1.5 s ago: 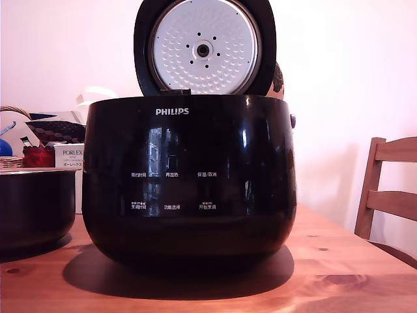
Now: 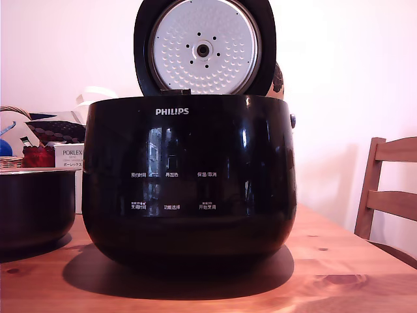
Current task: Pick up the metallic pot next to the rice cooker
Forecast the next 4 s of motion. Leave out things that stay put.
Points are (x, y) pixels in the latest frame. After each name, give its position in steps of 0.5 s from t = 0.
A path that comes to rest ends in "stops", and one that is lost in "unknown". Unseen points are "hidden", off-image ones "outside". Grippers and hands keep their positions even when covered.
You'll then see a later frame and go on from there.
dark metallic pot: (27, 211) (27, 211) (27, 211) (27, 211) (27, 211) (27, 211) (27, 211) (17, 200) (9, 194)

